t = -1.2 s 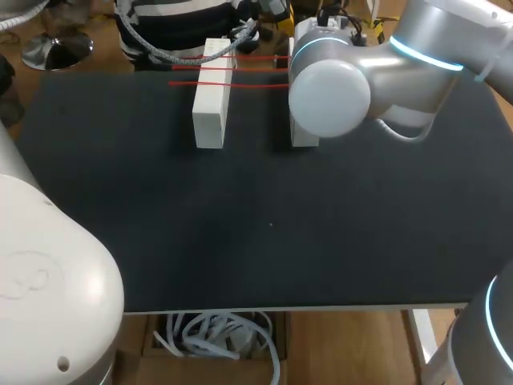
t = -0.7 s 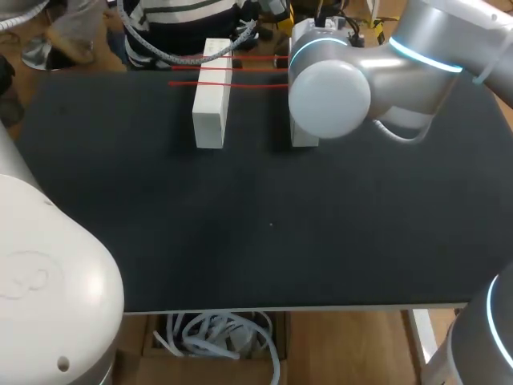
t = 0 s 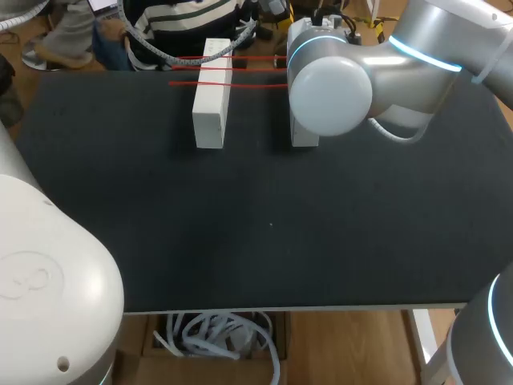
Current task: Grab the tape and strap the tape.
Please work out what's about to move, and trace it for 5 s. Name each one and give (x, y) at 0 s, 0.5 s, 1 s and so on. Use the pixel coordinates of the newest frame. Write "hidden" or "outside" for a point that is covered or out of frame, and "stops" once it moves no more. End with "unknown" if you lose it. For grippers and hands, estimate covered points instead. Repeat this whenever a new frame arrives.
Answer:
robot's right gripper: (331, 31) (328, 30) (324, 30) (321, 33) (321, 34) (319, 31) (316, 29) (316, 30) (319, 34) (330, 38) (366, 39)

